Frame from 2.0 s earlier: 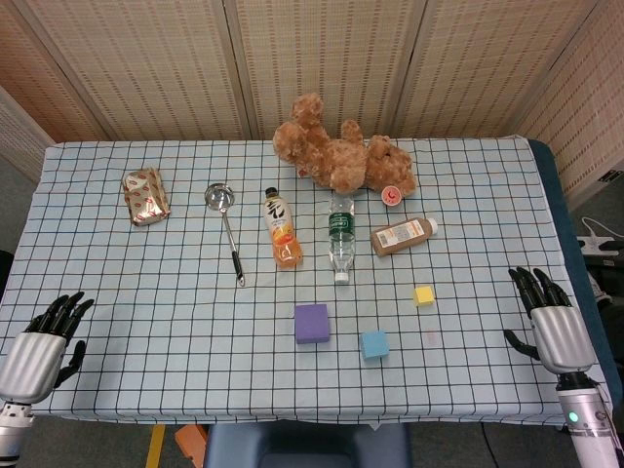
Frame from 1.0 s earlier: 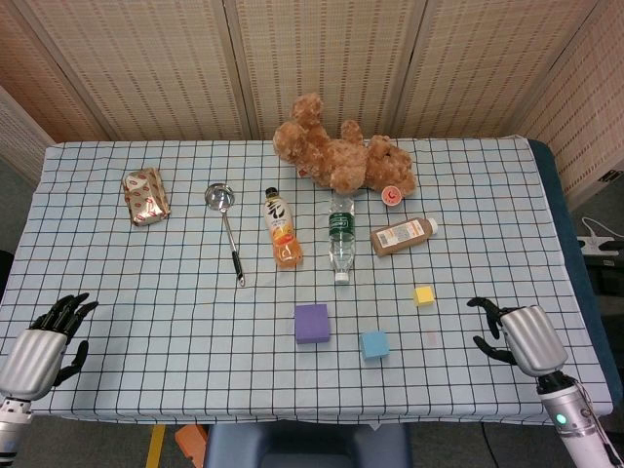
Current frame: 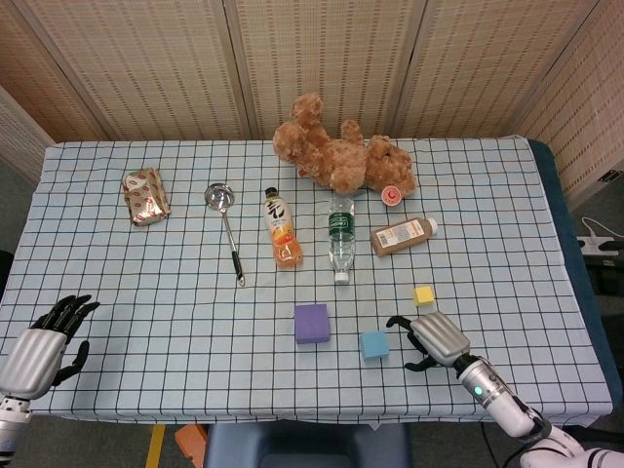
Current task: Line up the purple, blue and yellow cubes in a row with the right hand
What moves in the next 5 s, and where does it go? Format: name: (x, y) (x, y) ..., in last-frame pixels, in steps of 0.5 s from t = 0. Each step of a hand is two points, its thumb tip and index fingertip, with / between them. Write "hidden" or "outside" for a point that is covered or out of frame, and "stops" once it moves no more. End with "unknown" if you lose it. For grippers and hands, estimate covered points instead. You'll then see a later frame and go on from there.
blue cube: (373, 345) (372, 350) (370, 354) (367, 356) (367, 355) (369, 349) (358, 334) (354, 325) (349, 324) stops
left robot hand: (86, 342)/(98, 303) (86, 342)/(100, 305) (87, 343)/(101, 306) (88, 344)/(102, 307) (89, 344)/(104, 307) (90, 345)/(104, 308) (90, 346)/(106, 309) (92, 347)/(109, 311) (93, 348)/(110, 312) stops
right robot hand: (406, 366)/(388, 326) (390, 364)/(379, 333) (384, 364)/(373, 335) (379, 369)/(363, 329) (375, 370)/(360, 329) (378, 362)/(369, 331) (365, 347)/(359, 317) (359, 339)/(356, 308) (353, 340)/(353, 309) (351, 341)/(351, 310) (351, 340)/(349, 301)

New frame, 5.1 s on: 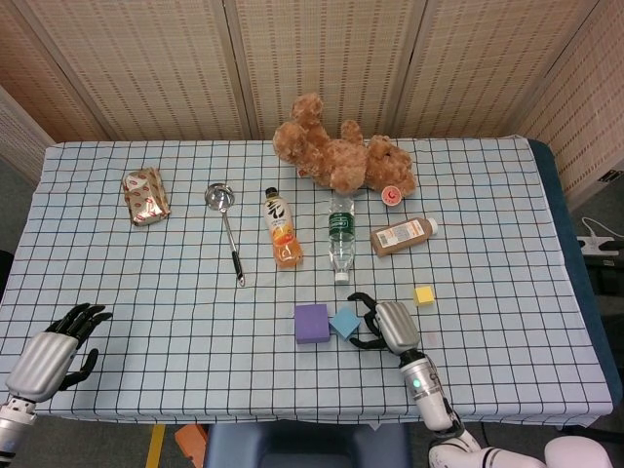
right robot hand: (351, 339)/(349, 298) (365, 338)/(356, 302) (387, 328)/(380, 319) (383, 332)/(378, 332) (376, 346)/(369, 346) (371, 355)/(356, 346) (366, 356)/(348, 342) (359, 357)/(339, 341) (352, 358)/(332, 341) (349, 363)/(329, 346) (364, 351)/(350, 345)

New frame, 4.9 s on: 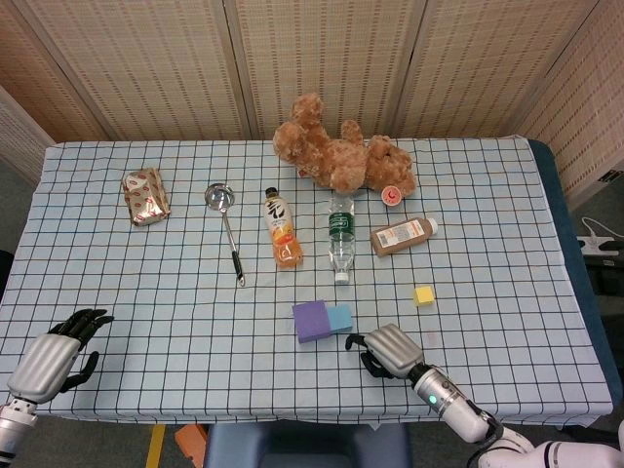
yellow cube: (423, 296) (423, 296) (423, 296) (423, 296) hidden (423, 296) (423, 297) (422, 300) (403, 309) (376, 315) (362, 314)
right robot hand: (363, 355)/(348, 349) (368, 333)/(357, 330) (363, 333)/(349, 324) (371, 330)/(359, 319) (403, 308)/(393, 276) (422, 305)/(414, 276) (430, 307)/(424, 281) (427, 310)/(423, 289) (407, 319)/(403, 299) (380, 324)/(376, 304) (366, 323)/(362, 304)

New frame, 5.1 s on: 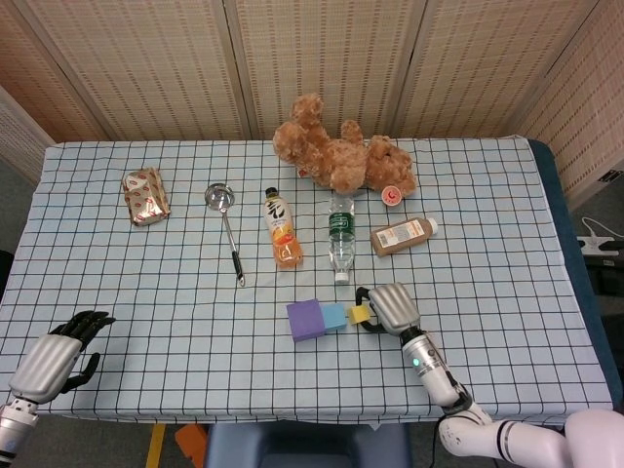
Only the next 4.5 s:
yellow cube: (359, 314) (353, 313) (352, 312) (352, 311) (352, 311) (352, 311) (351, 311) (348, 312) stops
right robot hand: (363, 323)/(359, 304) (358, 322)/(354, 303) (356, 322)/(352, 302) (361, 320)/(350, 288) (370, 318)/(363, 298) (369, 317)/(365, 307) (365, 318)/(362, 308) (362, 319)/(358, 309) (380, 315)/(375, 303) (409, 308)/(405, 292)

